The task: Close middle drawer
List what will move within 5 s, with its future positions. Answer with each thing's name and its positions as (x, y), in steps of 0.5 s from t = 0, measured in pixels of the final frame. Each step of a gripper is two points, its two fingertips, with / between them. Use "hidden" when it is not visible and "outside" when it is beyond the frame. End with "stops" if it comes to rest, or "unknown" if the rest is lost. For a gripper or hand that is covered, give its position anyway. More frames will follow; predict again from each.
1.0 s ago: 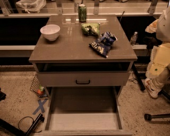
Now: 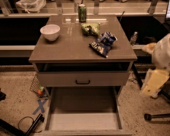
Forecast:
robot gripper: (142, 49)/(143, 95) (139, 70)/(137, 111) (136, 84)/(131, 119) (132, 94)/(128, 117) (128, 105)/(127, 107) (127, 113)/(127, 115) (126, 121)/(126, 124) (126, 131)/(127, 134) outside outside outside

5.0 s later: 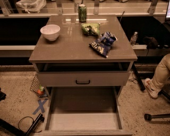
gray drawer with black handle: (83, 113) (83, 110) (83, 107) (83, 104) (83, 100) (83, 97) (83, 95) (83, 91) (83, 87) stops
robot gripper: outside (113, 135)/(113, 135) (112, 133)/(112, 134) (109, 129)/(109, 131) (107, 126)/(107, 128) (106, 123)/(106, 125) (104, 120)/(104, 121) (105, 113)/(104, 114) (105, 106)/(105, 108) (104, 104)/(104, 106) (104, 100)/(105, 102)

